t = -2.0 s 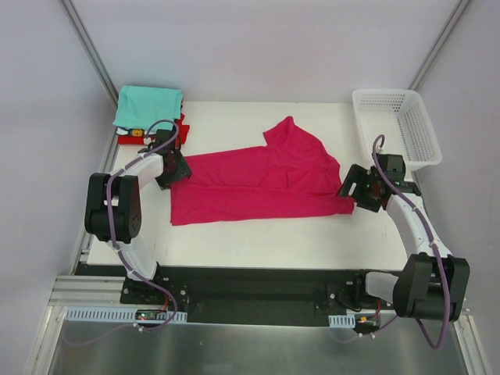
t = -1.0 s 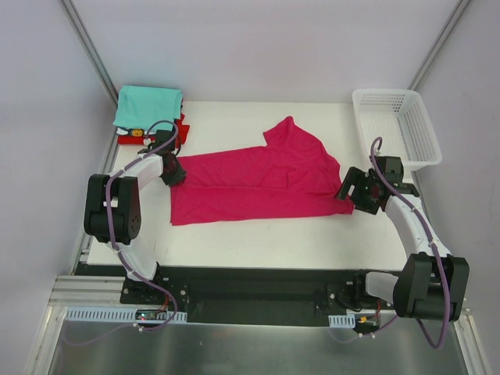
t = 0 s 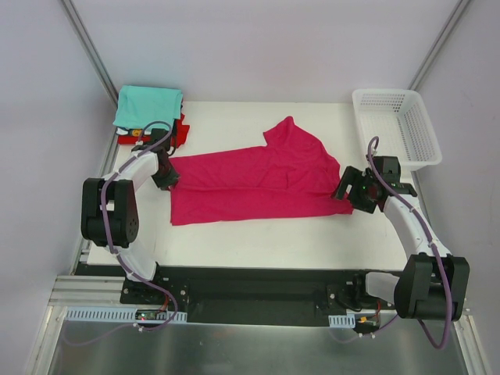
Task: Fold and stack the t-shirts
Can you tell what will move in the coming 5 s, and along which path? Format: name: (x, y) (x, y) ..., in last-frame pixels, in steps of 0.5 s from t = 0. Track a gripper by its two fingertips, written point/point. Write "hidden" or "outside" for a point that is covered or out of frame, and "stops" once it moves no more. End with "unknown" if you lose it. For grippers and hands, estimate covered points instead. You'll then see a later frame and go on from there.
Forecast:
robot's left gripper: (169, 189)/(171, 187) (169, 188)/(179, 183) (181, 182)/(189, 177) (183, 183)/(191, 178) (182, 186)/(187, 182) (183, 185)/(184, 184) (181, 187)/(182, 187) (179, 185)/(180, 185) (175, 187)/(176, 187) stops
robot's right gripper: (332, 196)/(352, 205) (331, 197)/(350, 206) (330, 198)/(349, 206) (330, 198)/(349, 206) (330, 199)/(349, 207) (330, 198)/(349, 207) (328, 200)/(347, 208) (328, 199)/(347, 208) (328, 200)/(347, 209) (306, 174)/(324, 183) (310, 160)/(324, 169)

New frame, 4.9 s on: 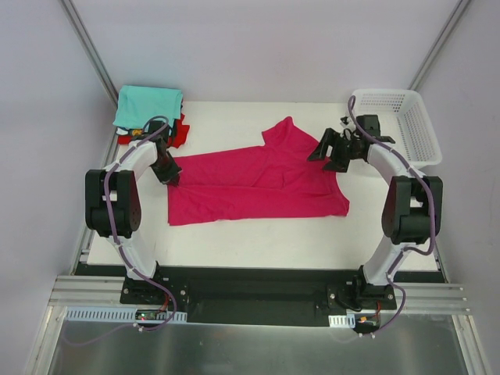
robot's left gripper: (175, 185)/(176, 184) (175, 185)/(176, 184) (175, 184)/(176, 184) (175, 184)/(176, 184) (177, 183)/(177, 183) (173, 178)/(174, 178) (167, 180)/(168, 180) (164, 190)/(164, 190) (161, 199)/(162, 199) (164, 203)/(164, 203) (168, 216)/(168, 216)
robot's right gripper: (308, 159)/(323, 168) (313, 164)/(325, 173) (314, 168)/(321, 173) (316, 169)/(318, 170) (319, 166)/(319, 166) (323, 160)/(323, 160) (327, 171)/(327, 171) (332, 185)/(332, 185) (336, 194)/(336, 194) (334, 193)/(334, 193) (333, 189)/(333, 189)

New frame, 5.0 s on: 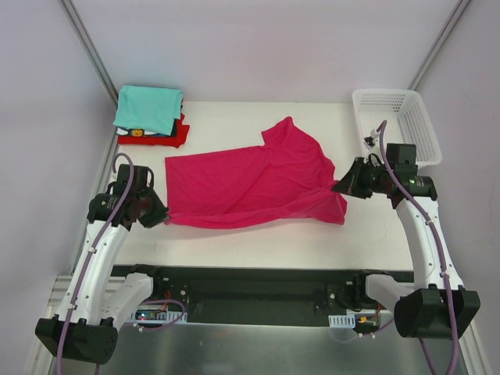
magenta t-shirt: (259, 180) (258, 181) (258, 181) (257, 179) (257, 177) (257, 177) (259, 174) (257, 173) (256, 179) (254, 189) (255, 196)
robot's left gripper: (168, 217)/(168, 216) (166, 217)/(166, 217) (163, 212)/(164, 211) (163, 210)/(163, 210) (165, 200)/(165, 200) (167, 201)/(167, 200) (163, 183)/(163, 182) (162, 202)/(162, 202) (164, 219)/(165, 219) (162, 231)/(163, 231) (169, 244)/(169, 244)
robot's right gripper: (333, 189)/(333, 189) (332, 169)/(332, 169) (326, 165)/(326, 165) (321, 150)/(321, 150) (317, 147)/(317, 147) (314, 148)/(314, 148) (312, 149)/(312, 149) (325, 163)/(325, 163) (329, 194)/(329, 194) (334, 216)/(334, 216) (332, 234)/(332, 234)

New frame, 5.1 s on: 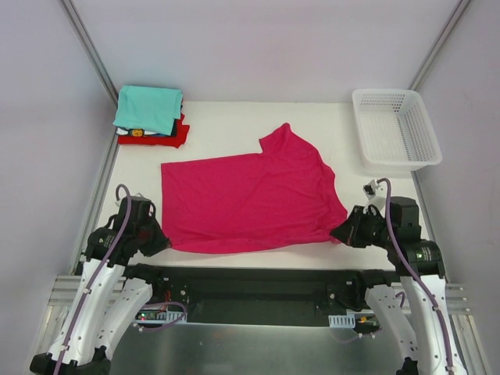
robot's left gripper: (169, 244)/(170, 243) (168, 230)/(169, 230) (163, 225)/(163, 225) (161, 222)/(162, 222) (167, 214)/(168, 214) (167, 215)/(168, 215) (153, 217)/(178, 203) (177, 222)/(202, 210) (185, 239)/(210, 227) (185, 238)/(210, 226) (185, 242)/(209, 230)
robot's right gripper: (332, 232)/(332, 232) (330, 218)/(330, 218) (327, 205)/(327, 205) (323, 184)/(323, 184) (314, 182)/(314, 182) (308, 180)/(308, 180) (301, 178)/(313, 180) (296, 196)/(308, 198) (295, 206)/(306, 210) stops

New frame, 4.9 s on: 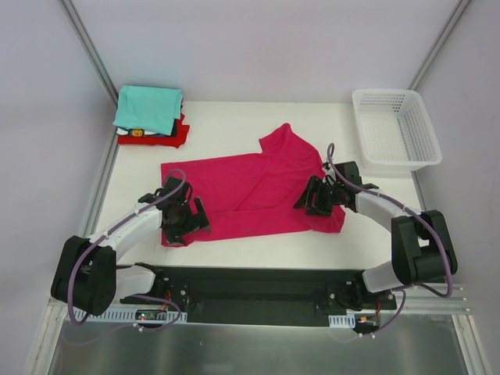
robot's left gripper: (185, 242)/(209, 230) (184, 241)/(208, 230) (182, 242)/(206, 229) (182, 242)/(206, 229) (180, 221)/(205, 208) (200, 210)/(225, 201) (211, 204)/(234, 195) (210, 206)/(233, 197) (210, 207)/(233, 198) stops
robot's right gripper: (294, 206)/(306, 212) (303, 211)/(318, 216) (312, 209)/(328, 213) (320, 206)/(337, 209) (310, 185)/(328, 188) (297, 186)/(312, 189) (289, 184)/(302, 186) (301, 188)/(313, 192) (304, 179)/(316, 182) (308, 180)/(320, 184) (309, 180)/(317, 183)

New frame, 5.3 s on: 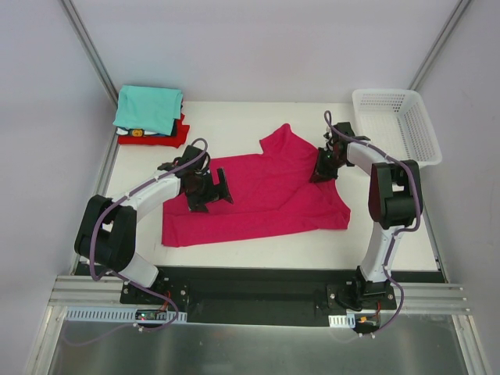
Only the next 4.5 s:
robot's right gripper: (311, 181)/(312, 182) (310, 172)/(311, 172) (302, 203)/(303, 203) (294, 222)/(299, 222) (288, 208)/(298, 207) (301, 207)/(311, 208) (304, 217)/(313, 217) (303, 217)/(310, 217) (300, 218)/(306, 218) (302, 217)/(303, 217)

